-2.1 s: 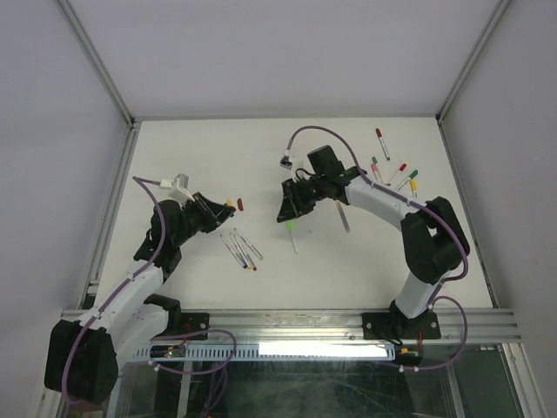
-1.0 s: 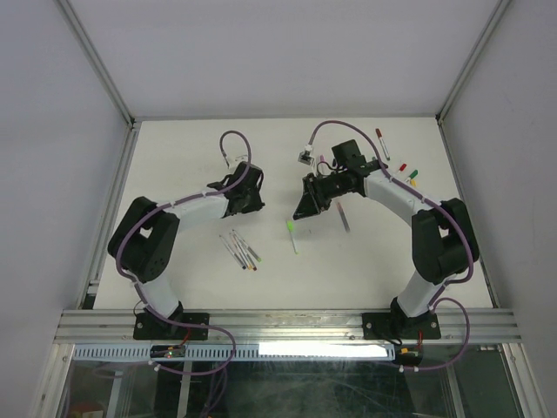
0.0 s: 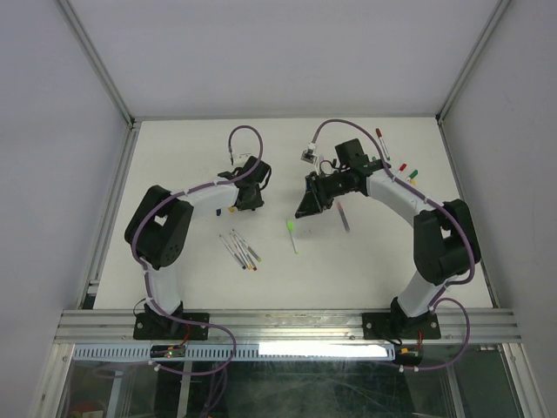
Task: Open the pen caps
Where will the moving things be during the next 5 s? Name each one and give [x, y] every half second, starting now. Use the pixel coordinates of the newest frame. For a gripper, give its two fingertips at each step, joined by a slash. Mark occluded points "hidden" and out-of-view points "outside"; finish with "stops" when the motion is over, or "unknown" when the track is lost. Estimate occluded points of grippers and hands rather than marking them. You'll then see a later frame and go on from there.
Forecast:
white pen with lime green end: [293, 239] [293, 239] [293, 239] [293, 239] [293, 239] [293, 239] [293, 239] [297, 234] [299, 234] [300, 233] [304, 231]
robot's left gripper: [249, 206]/[255, 205] [248, 197]/[256, 196] [231, 200]/[255, 195] [238, 207]/[259, 204] [236, 209]/[257, 205] [235, 211]/[255, 207] [232, 210]/[253, 206] [232, 211]/[252, 207] [239, 214]/[258, 210] [239, 213]/[258, 209] [245, 218]/[261, 214]
robot's right gripper: [296, 215]/[298, 213] [297, 215]/[300, 213] [307, 210]/[309, 205] [310, 220]/[314, 208] [300, 238]/[308, 223] [292, 249]/[301, 235] [290, 244]/[296, 237] [298, 235]/[299, 235] [300, 235]/[304, 231] [301, 232]/[301, 231] [303, 231]/[303, 230]

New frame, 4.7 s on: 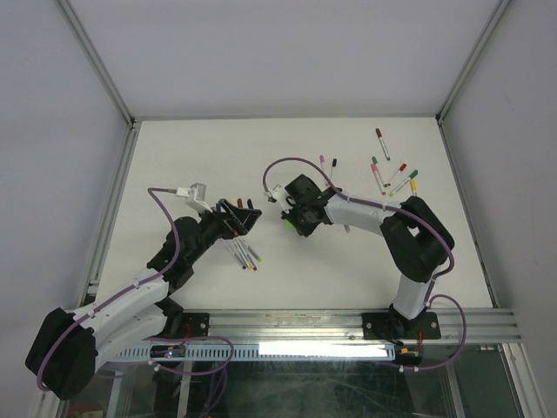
lime green pen cap: [290, 224] [295, 222] [292, 219] [292, 219] [291, 219] [290, 219] [290, 219] [289, 218] [258, 184] [230, 183] [220, 210]
white pen with lime green end: [301, 233] [306, 230] [305, 229] [304, 230] [302, 230] [301, 230] [301, 231] [298, 231] [296, 235] [286, 244] [274, 247]
robot's left gripper: [241, 213]/[259, 210] [248, 219]/[263, 214] [261, 227]/[274, 221] [273, 230]/[286, 219] [282, 221]/[290, 210] [291, 214]/[292, 213] [292, 213]/[293, 212] [290, 210]/[291, 210] [246, 163]/[246, 162] [228, 168]/[229, 167] [218, 201]/[219, 200]
robot's right gripper: [301, 232]/[301, 232] [304, 230]/[305, 230] [303, 229]/[303, 228] [302, 227]/[302, 227] [299, 227]/[299, 227] [298, 228]/[299, 228] [295, 232]/[300, 226] [293, 233]/[293, 233] [288, 233]/[288, 233] [281, 248]/[281, 248] [270, 247]/[272, 246]

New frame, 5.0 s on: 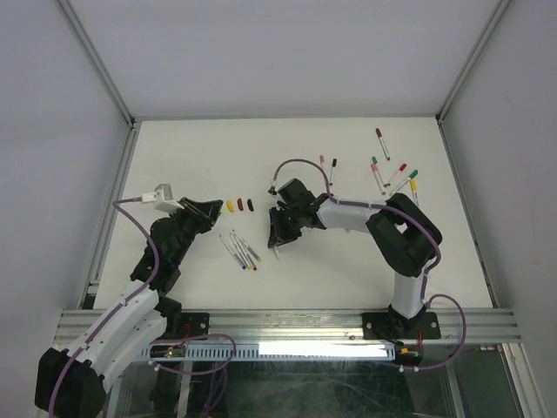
lime green pen cap: [219, 211] [226, 217] [239, 222] hidden hidden [259, 208] stops
white pen with lime green end: [273, 246] [257, 252] stops
robot's left gripper: [218, 201]/[220, 201] [226, 209]/[227, 208] [234, 214]/[236, 213] [262, 209]/[264, 209] [262, 204]/[264, 204] [257, 206]/[263, 204] [254, 201]/[264, 200] [242, 195]/[264, 190] [232, 192]/[260, 189] [232, 200]/[258, 201] [237, 210]/[261, 210]
robot's right gripper: [270, 246]/[272, 246] [267, 241]/[274, 239] [278, 225]/[287, 224] [297, 215]/[302, 212] [300, 212]/[305, 210] [304, 210]/[309, 207] [310, 203]/[314, 199] [316, 198]/[320, 194] [327, 185]/[336, 177] [324, 198]/[336, 187] [327, 209]/[340, 198]

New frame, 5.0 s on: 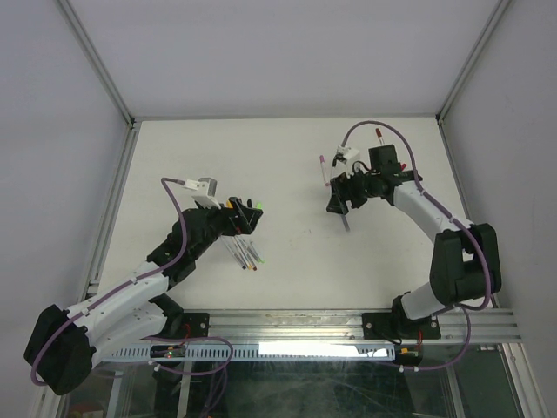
grey-purple pen: [344, 218] [344, 218] [344, 217] [344, 217] [340, 219] [331, 223] [321, 223] [314, 221] [313, 222] stops
translucent peach pen cap: hidden hidden hidden hidden hidden [321, 213] [312, 212] [305, 208] stops
robot's left gripper: [237, 210]/[261, 210] [240, 210]/[262, 210] [240, 211]/[263, 211] [241, 211]/[263, 211] [245, 211]/[266, 211] [254, 218]/[270, 218] [272, 218]/[286, 217] [293, 213]/[303, 208] [302, 206]/[309, 201] [306, 204]/[307, 203] [303, 203]/[304, 202]
robot's right gripper: [327, 209]/[340, 199] [336, 212]/[346, 207] [340, 216]/[346, 212] [341, 215]/[345, 213] [338, 216]/[338, 216] [327, 220]/[327, 220] [318, 219]/[318, 219] [310, 217]/[310, 217] [308, 218]/[308, 218] [307, 220]/[308, 218] [302, 227]/[302, 226]

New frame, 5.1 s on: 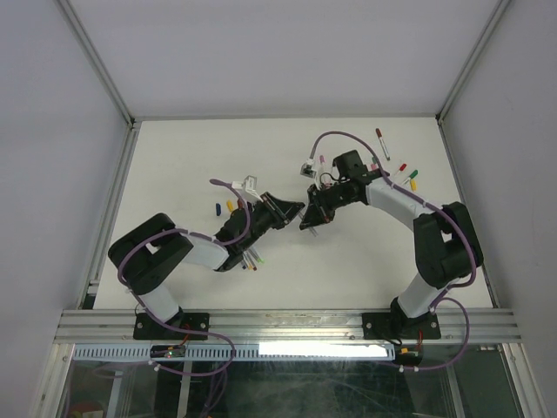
grey-purple pen: [308, 224] [301, 229] [292, 237] [280, 243] [267, 249] [259, 253] stops
translucent peach pen cap: [300, 212] [245, 171] [221, 176] [225, 197] [230, 209] [239, 218] [257, 223] hidden hidden hidden hidden
robot's left gripper: [300, 203]/[301, 202] [253, 167]/[254, 166] [220, 169]/[221, 168] [224, 202]/[225, 201] [227, 205]/[228, 204] [237, 213]/[239, 212] [259, 215]/[261, 215] [276, 216]/[278, 216] [277, 217]/[280, 217] [270, 212]/[273, 211] [264, 212]/[270, 212]
robot's right gripper: [301, 226]/[301, 226] [289, 223]/[289, 222] [288, 243]/[288, 242] [278, 246]/[280, 246] [275, 239]/[281, 237] [283, 236]/[288, 234] [301, 227]/[305, 225] [305, 226]/[309, 223] [307, 223]/[310, 221] stops

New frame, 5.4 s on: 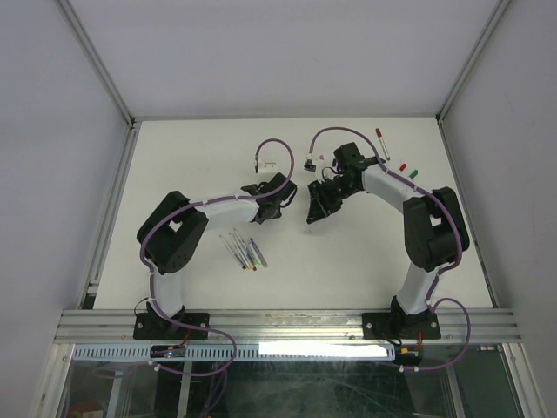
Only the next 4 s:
white pen with pink cap: [324, 171] [324, 171] [324, 171] [324, 171] [324, 171] [324, 171] [319, 178] [315, 185] [312, 193]
robot's left gripper: [262, 211]/[270, 211] [261, 204]/[272, 203] [236, 214]/[264, 213] [229, 221]/[258, 222] [227, 221]/[256, 223] [228, 220]/[256, 222] [228, 220]/[256, 222] [228, 220]/[256, 223] [231, 217]/[258, 219]
robot's right gripper: [308, 221]/[312, 219] [315, 210]/[319, 207] [317, 179]/[333, 167] [317, 175]/[334, 166] [320, 171]/[330, 167] [321, 169]/[327, 167] [317, 174]/[317, 173] [308, 192]/[312, 188] [313, 193]/[313, 193]

